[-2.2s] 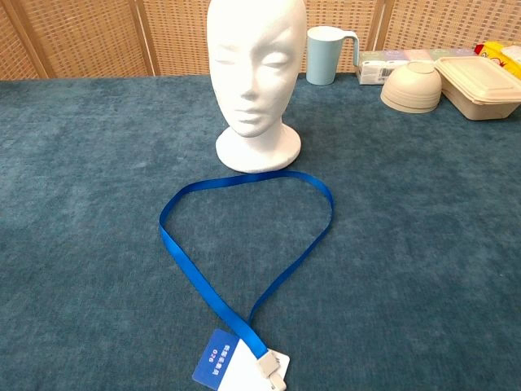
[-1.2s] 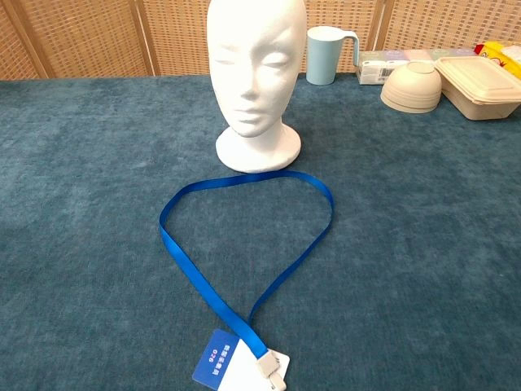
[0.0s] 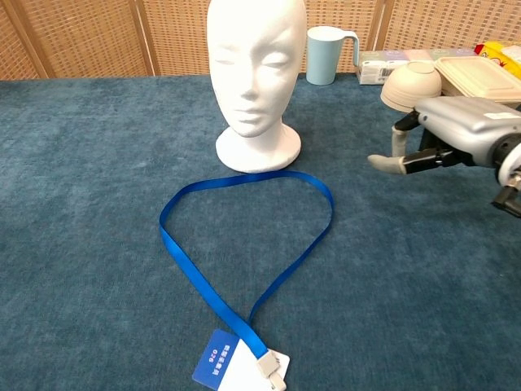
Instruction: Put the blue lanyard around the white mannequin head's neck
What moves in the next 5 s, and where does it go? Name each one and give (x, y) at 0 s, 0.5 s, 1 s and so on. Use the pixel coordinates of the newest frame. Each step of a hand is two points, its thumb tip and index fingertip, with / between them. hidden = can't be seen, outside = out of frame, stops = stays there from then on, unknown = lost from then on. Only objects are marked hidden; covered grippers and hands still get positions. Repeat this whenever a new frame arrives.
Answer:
right robot hand: (370, 160)/(398, 156) (344, 191)/(356, 175) (331, 200)/(344, 183) (323, 198)/(336, 181) (317, 195)/(331, 179) (327, 197)/(341, 181) (340, 195)/(355, 181) (336, 189)/(349, 183) (338, 189)/(347, 183) stops

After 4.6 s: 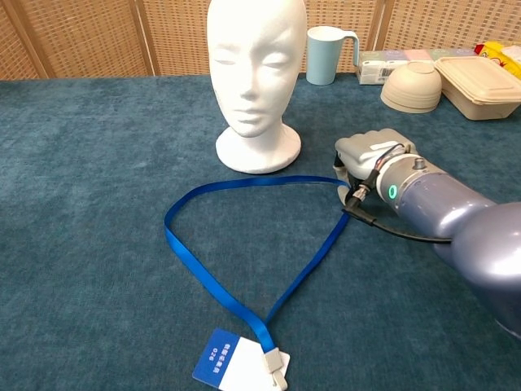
left robot hand: outside outside (98, 153)/(67, 145) (138, 179)/(113, 174) (173, 193)/(151, 187) (187, 204)/(164, 197) (188, 206)/(168, 201) (187, 208)/(170, 204) (182, 207)/(167, 204) (175, 203)/(159, 202) (168, 181)/(151, 181)
right robot hand: (341, 188)/(346, 182) (338, 192)/(342, 185) (335, 195)/(340, 188) (336, 198)/(341, 191) (337, 200)/(343, 192) (341, 199)/(346, 192) (342, 199)/(347, 192) (344, 199)/(349, 192) (345, 198)/(349, 192) (346, 198)/(350, 194) (345, 181)/(348, 178)

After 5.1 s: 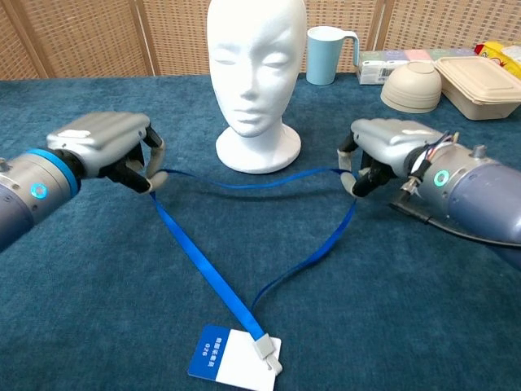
blue lanyard with badge: (247, 279) (243, 236) (243, 126) (251, 100) (267, 81) (265, 80) (258, 82) (253, 77) stops
left robot hand: (166, 174)/(150, 174) (156, 104)/(136, 108) outside outside outside outside outside outside (161, 0)/(151, 0) (166, 7)/(153, 4) (168, 14)/(155, 9)
right robot hand: (344, 175)/(348, 172) (345, 97)/(348, 93) outside outside outside outside outside outside outside outside outside

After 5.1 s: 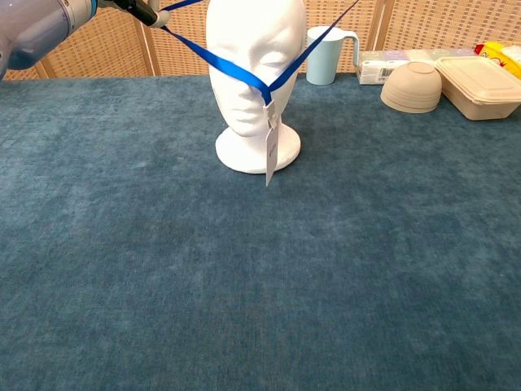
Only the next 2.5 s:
blue lanyard with badge: (257, 77) (255, 85) (254, 143) (253, 171) stops
left robot hand: (168, 15)/(155, 10) (173, 23)/(157, 14) (172, 34)/(161, 15) (148, 38)/(142, 9) (67, 60)/(69, 25) outside

